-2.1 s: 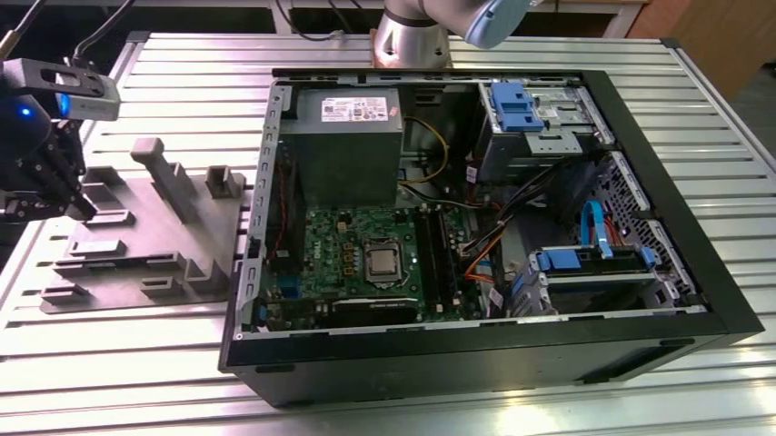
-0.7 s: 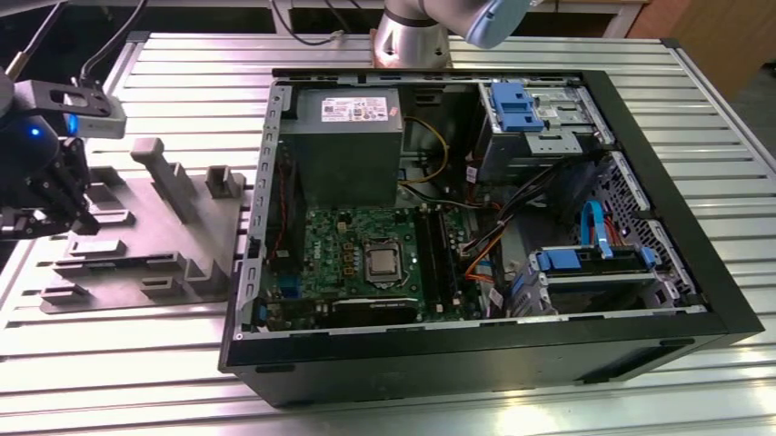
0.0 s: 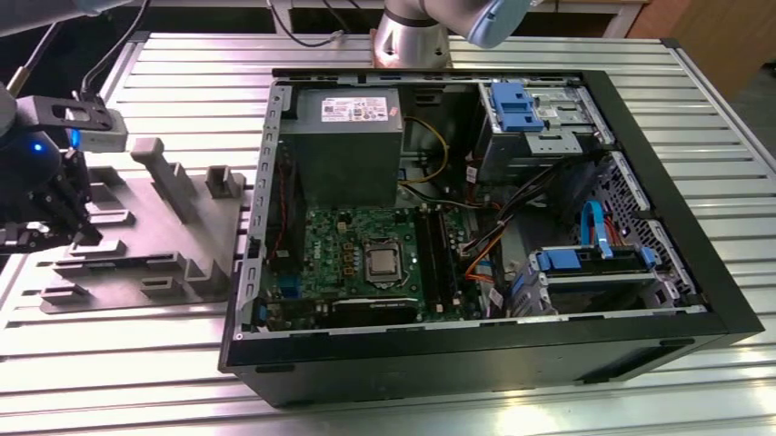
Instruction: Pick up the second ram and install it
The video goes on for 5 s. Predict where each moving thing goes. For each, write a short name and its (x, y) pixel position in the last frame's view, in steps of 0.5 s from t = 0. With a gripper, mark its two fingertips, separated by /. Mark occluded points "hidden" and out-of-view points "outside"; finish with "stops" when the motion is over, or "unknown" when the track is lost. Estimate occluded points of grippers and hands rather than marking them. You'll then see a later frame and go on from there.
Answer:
gripper: (92, 260)/(92, 260) (94, 265)/(94, 265) (97, 268)/(97, 268) (99, 271)/(99, 271) (99, 271)/(99, 271) (100, 269)/(98, 274) (102, 262)/(95, 281) (105, 264)/(98, 284) stops

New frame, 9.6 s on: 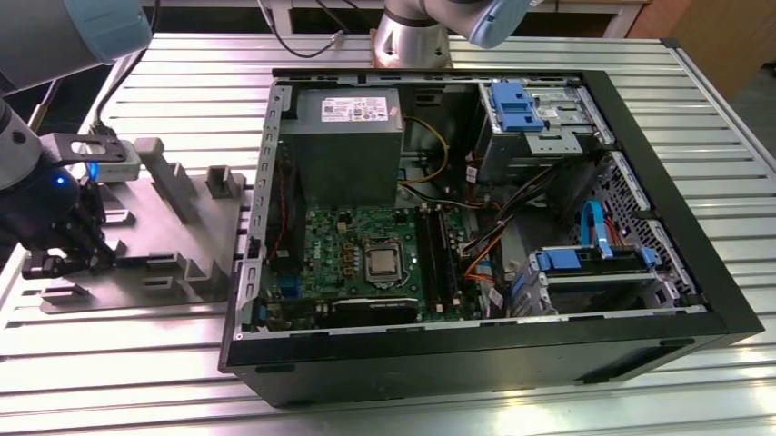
blue RAM stick: (118, 264) (118, 264) (117, 264) (117, 263) (116, 263) (116, 262) (114, 261) (110, 257) (106, 254) (102, 249) (95, 242)
gripper: (107, 277)/(105, 284) (107, 278)/(105, 284) (106, 280)/(106, 281) (106, 280)/(106, 281) (105, 280)/(105, 281) (105, 279)/(105, 280) (104, 278)/(104, 279) (100, 275)/(100, 276) (96, 271)/(96, 272) (91, 267)/(90, 268) (83, 260)/(83, 261)

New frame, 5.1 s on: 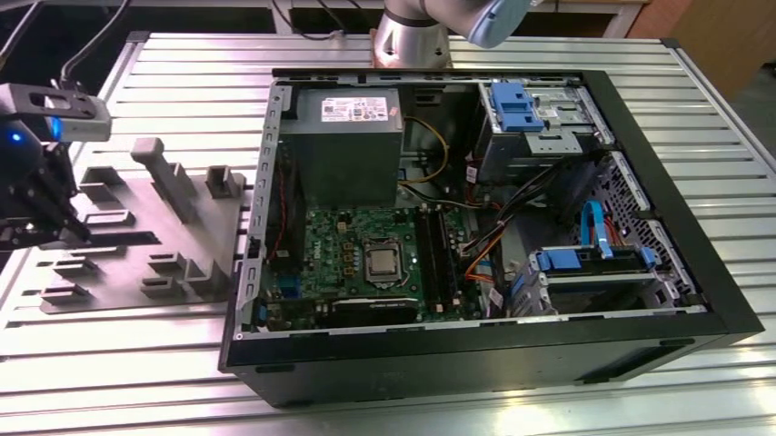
blue RAM stick: (93, 241) (86, 233) (76, 224) (67, 214) (56, 204) (45, 193) (34, 183) (24, 172) (13, 160) (4, 148) (0, 142)
gripper: (82, 259)/(81, 260) (74, 252)/(74, 253) (64, 243)/(63, 245) (53, 234)/(52, 235) (41, 224)/(41, 225) (31, 215)/(31, 216) (19, 205)/(18, 206) (8, 195)/(7, 196) outside outside outside

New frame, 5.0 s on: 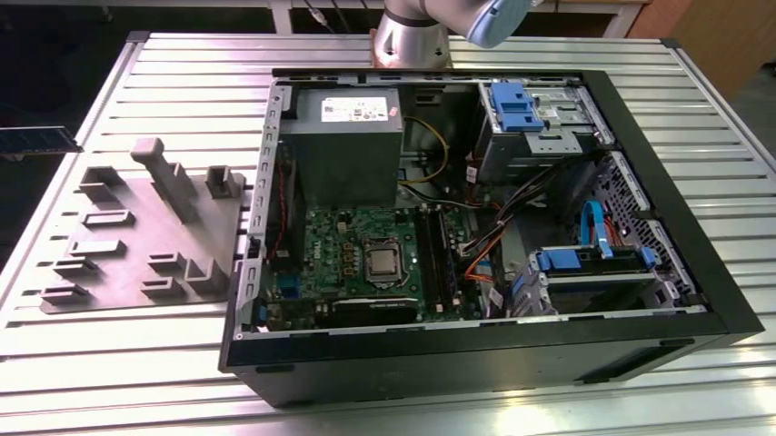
blue RAM stick: (0, 142) (2, 142) (9, 142) (25, 141) (41, 141) (57, 141) (75, 140) (96, 140) (117, 139) (140, 138) (165, 138)
gripper: outside outside outside outside (11, 160)/(11, 161) (34, 159)/(33, 160) (54, 159)/(54, 160) (78, 158)/(77, 159) (102, 157)/(102, 158) (122, 157)/(122, 158) (148, 156)/(148, 157)

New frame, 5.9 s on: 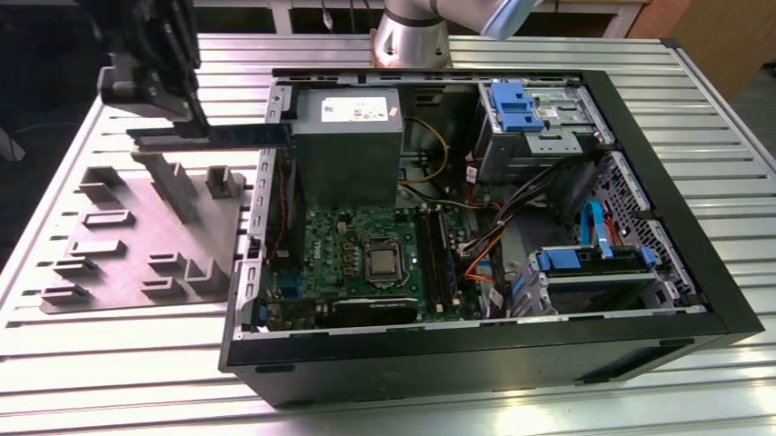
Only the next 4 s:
blue RAM stick: (210, 137) (235, 137) (260, 136) (285, 136) (307, 136) (327, 136) (347, 136) (366, 136) (382, 136)
gripper: (192, 155)/(192, 156) (217, 154)/(216, 155) (242, 153)/(242, 154) (266, 153)/(266, 154) (290, 152)/(290, 153) (316, 152)/(316, 153) (339, 151)/(339, 152) (358, 151)/(359, 152) (364, 151)/(364, 152)

